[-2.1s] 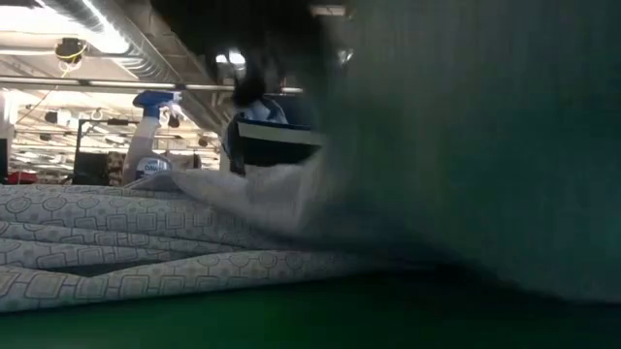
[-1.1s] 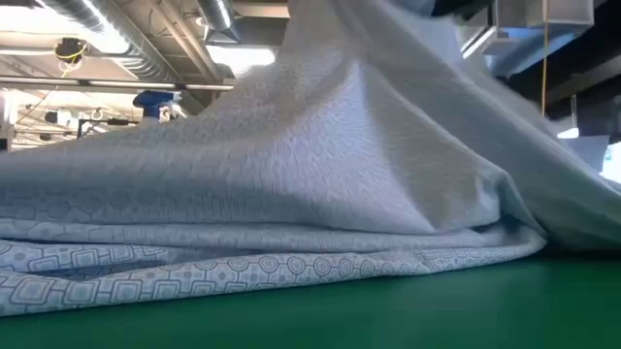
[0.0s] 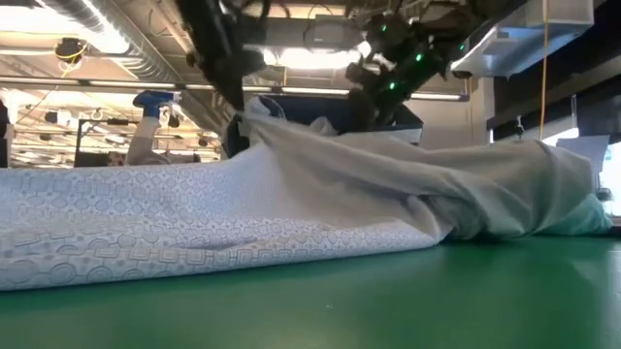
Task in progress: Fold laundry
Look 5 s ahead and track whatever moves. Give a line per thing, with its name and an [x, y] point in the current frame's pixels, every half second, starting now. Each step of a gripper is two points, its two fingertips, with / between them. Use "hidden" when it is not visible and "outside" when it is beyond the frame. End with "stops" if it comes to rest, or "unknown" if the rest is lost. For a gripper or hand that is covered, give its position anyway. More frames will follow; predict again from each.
robot's left gripper: [240, 113]/[240, 113] [247, 155]/[249, 155] [243, 138]/[249, 138] [241, 125]/[246, 123] [223, 78]/[228, 67] [97, 155]/[102, 144] outside outside outside outside outside
robot's right gripper: [339, 140]/[339, 140] [334, 159]/[334, 159] [335, 146]/[340, 145] [340, 125]/[344, 126] [353, 96]/[354, 100] [383, 117]/[380, 122] [383, 128]/[381, 133] [379, 125]/[377, 130] [373, 120]/[371, 125] stops

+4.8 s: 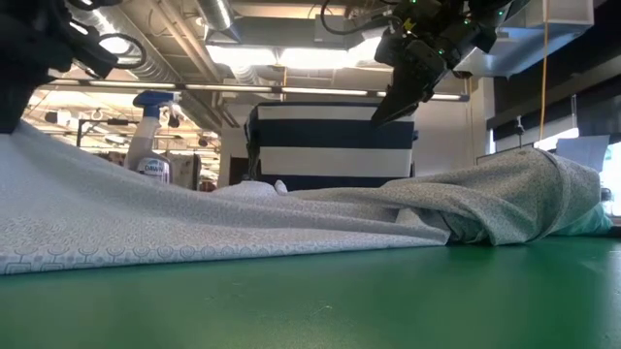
white patterned cloth: [277, 208] [284, 213] [291, 218] [291, 218] [291, 218] [291, 218] [291, 219] [291, 220] [291, 222] [291, 222] [296, 225]
robot's left gripper: outside [19, 89]/[24, 78] outside outside outside outside outside outside outside outside outside
robot's right gripper: [373, 120]/[371, 125] [381, 122]/[378, 129] [423, 150]/[412, 157] [415, 181]/[410, 185] [410, 179]/[408, 184] [415, 204]/[413, 206] [430, 230]/[427, 228] [407, 177]/[406, 180] [395, 176]/[393, 179] [394, 200]/[393, 201] [438, 242]/[431, 241]

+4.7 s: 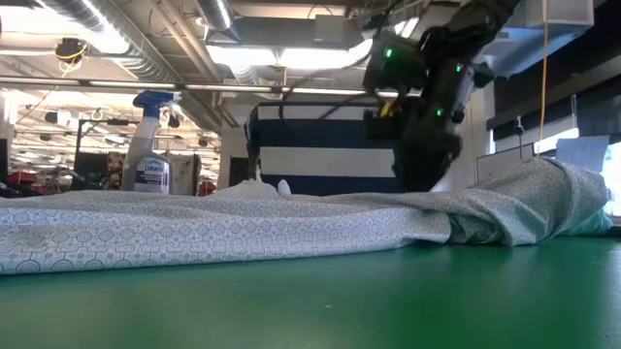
white patterned cloth: [291, 222] [299, 226] [307, 231] stops
robot's left gripper: outside outside outside outside outside [59, 122]/[56, 109] [268, 149]/[283, 130] [307, 193]/[325, 186] [320, 197]/[328, 193] [339, 132]/[340, 131] [326, 135]/[327, 135]
robot's right gripper: [397, 223]/[396, 223] [474, 250]/[460, 247] [455, 137]/[445, 142] [448, 235]/[440, 230] [480, 203]/[472, 199] [405, 150]/[405, 152] [408, 166]/[404, 165] [408, 174]/[401, 172] [405, 172]/[397, 171] [377, 165]/[371, 169] [364, 167]/[358, 166]

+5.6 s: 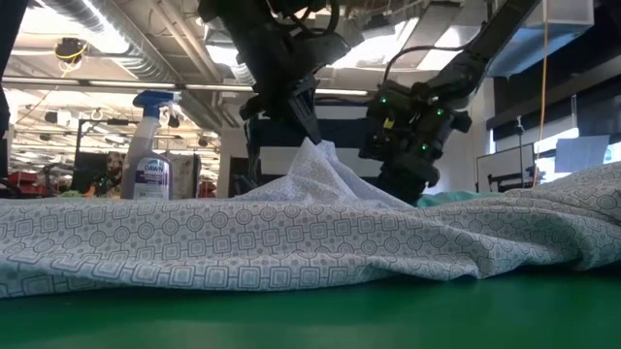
robot's left gripper: [317, 143]/[318, 142] [281, 153]/[282, 152] [277, 158]/[279, 158] [271, 168]/[281, 166] [277, 175]/[293, 168] [288, 208]/[297, 200] [293, 228]/[296, 224] [305, 186]/[305, 186] [305, 184]/[305, 184] [295, 189]/[300, 182] [278, 234]/[289, 225]
robot's right gripper: [371, 226]/[368, 226] [374, 174]/[374, 174] [382, 193]/[382, 193] [380, 197]/[381, 196] [377, 177]/[377, 177] [383, 181]/[385, 183] [373, 188]/[375, 190] [351, 214]/[351, 212] [356, 241]/[353, 242] [357, 235]/[355, 236] [357, 235]/[356, 237]

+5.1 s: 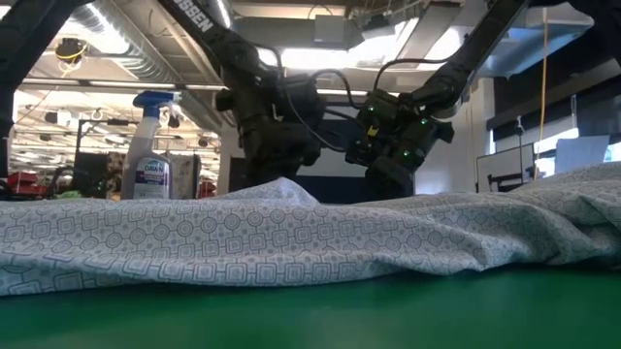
white patterned cloth: [310, 235] [310, 236] [310, 227] stops
robot's left gripper: [281, 236]/[290, 227] [283, 245]/[284, 245] [279, 237]/[279, 237] [290, 187]/[290, 187] [298, 173]/[298, 173] [294, 218]/[293, 218] [304, 135]/[302, 130] [319, 197]/[322, 197] [316, 200]/[318, 199] [241, 133]/[241, 127] [80, 222]/[69, 223]
robot's right gripper: [357, 235]/[356, 237] [358, 236]/[357, 237] [360, 235]/[360, 235] [368, 170]/[368, 170] [388, 172]/[388, 172] [407, 207]/[406, 207] [391, 146]/[388, 151] [366, 191]/[369, 193] [405, 224]/[404, 222] [404, 131]/[402, 145] [470, 211]/[469, 211]

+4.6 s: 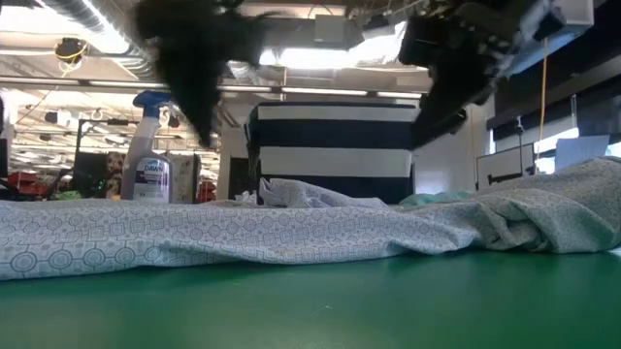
white patterned cloth: [310, 225] [310, 225] [268, 223] [226, 221] [184, 219] [174, 228] [151, 237] [156, 241] [161, 244] [166, 248] [170, 250]
mint green cloth: [500, 211] [500, 211] [498, 211] [496, 211] [495, 211] [486, 211] [451, 209] stops
robot's left gripper: [206, 155]/[204, 150] [55, 233]/[39, 233] outside outside [65, 196]/[67, 182] outside outside [20, 183]/[8, 162] outside outside [45, 76]/[22, 55]
robot's right gripper: [416, 135]/[411, 150] [468, 229]/[468, 226] [373, 226]/[374, 220] [343, 215]/[345, 209] [358, 163]/[360, 165] [391, 221]/[391, 215] [362, 203]/[365, 197] [347, 152]/[349, 157] [288, 226]/[295, 227] [340, 212]/[345, 214] [330, 79]/[332, 94]

